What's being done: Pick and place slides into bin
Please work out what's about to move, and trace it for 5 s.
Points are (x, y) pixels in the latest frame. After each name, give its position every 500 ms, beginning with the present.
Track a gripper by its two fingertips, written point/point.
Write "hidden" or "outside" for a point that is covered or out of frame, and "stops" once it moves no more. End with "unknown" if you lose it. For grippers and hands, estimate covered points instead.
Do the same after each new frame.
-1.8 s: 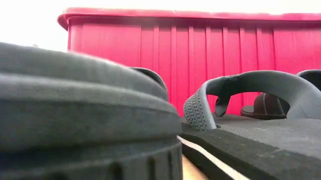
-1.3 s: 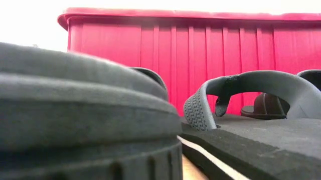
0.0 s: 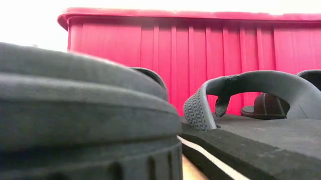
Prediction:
right gripper: outside outside outside (186, 28)/(198, 28) (176, 45)/(188, 45) outside outside outside outside outside outside

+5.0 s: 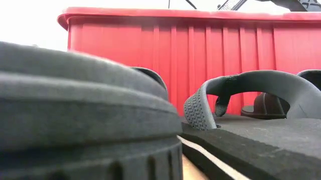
right gripper: outside outside outside outside outside outside outside outside outside (183, 25)/(205, 27) (178, 11)/(196, 14)

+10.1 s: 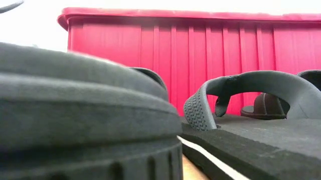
pink slide sandal: hidden hidden (8, 7) hidden (158, 1) (173, 2) (176, 2) (171, 1) (166, 1) (178, 1) hidden

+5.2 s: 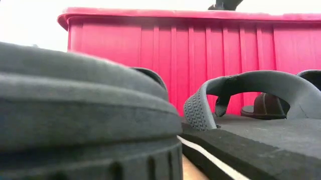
right gripper: (211, 17)/(221, 19) (226, 37)/(236, 39) outside outside outside outside outside outside outside outside outside

